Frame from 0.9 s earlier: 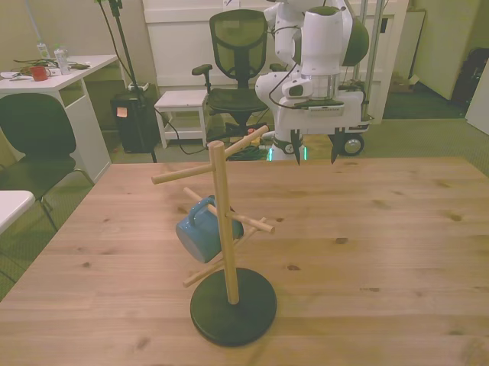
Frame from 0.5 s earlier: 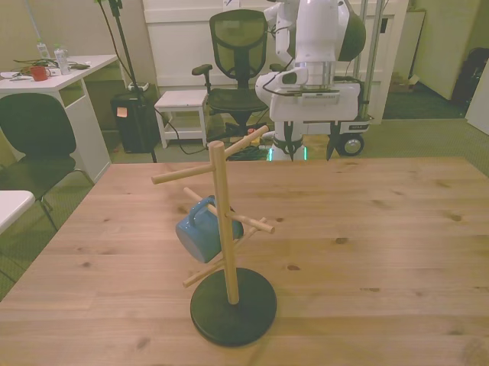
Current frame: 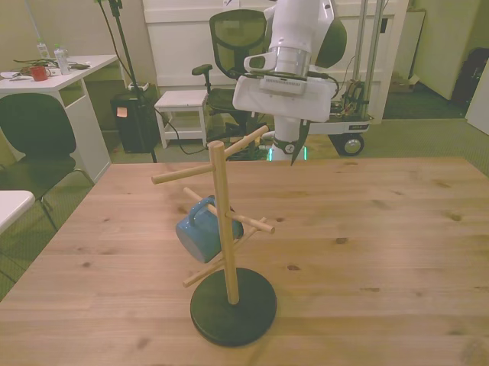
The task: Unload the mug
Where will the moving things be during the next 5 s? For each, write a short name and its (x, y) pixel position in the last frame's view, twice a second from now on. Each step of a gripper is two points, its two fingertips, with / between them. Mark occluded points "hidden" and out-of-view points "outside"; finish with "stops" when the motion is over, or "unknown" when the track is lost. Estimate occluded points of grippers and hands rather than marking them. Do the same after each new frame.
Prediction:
blue enamel mug: (209, 231) (209, 231) (209, 231) (209, 231) (208, 231) (206, 232) (202, 231) (198, 227) (195, 223) (197, 215) (202, 206)
gripper: (255, 156)/(291, 162) (230, 155)/(266, 164) (197, 173)/(232, 188) (182, 189)/(218, 206) (170, 192)/(204, 212) (161, 205)/(194, 226) (155, 208)/(188, 229) (164, 213)/(184, 224) (175, 217)/(179, 219) (180, 210)/(180, 210) (186, 198)/(186, 198)

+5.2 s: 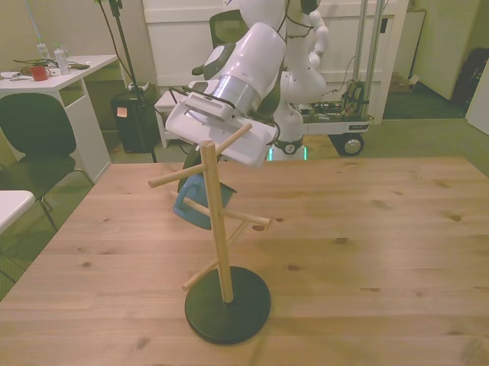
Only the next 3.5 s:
blue enamel mug: (204, 202) (186, 175) (281, 131) (287, 174) (281, 194) (277, 205) (275, 207) (274, 208)
gripper: (182, 192)/(182, 192) (168, 171)/(168, 171) (261, 135)/(261, 135) (270, 174)/(270, 174) (265, 195)/(265, 195) (261, 207)/(261, 207) stops

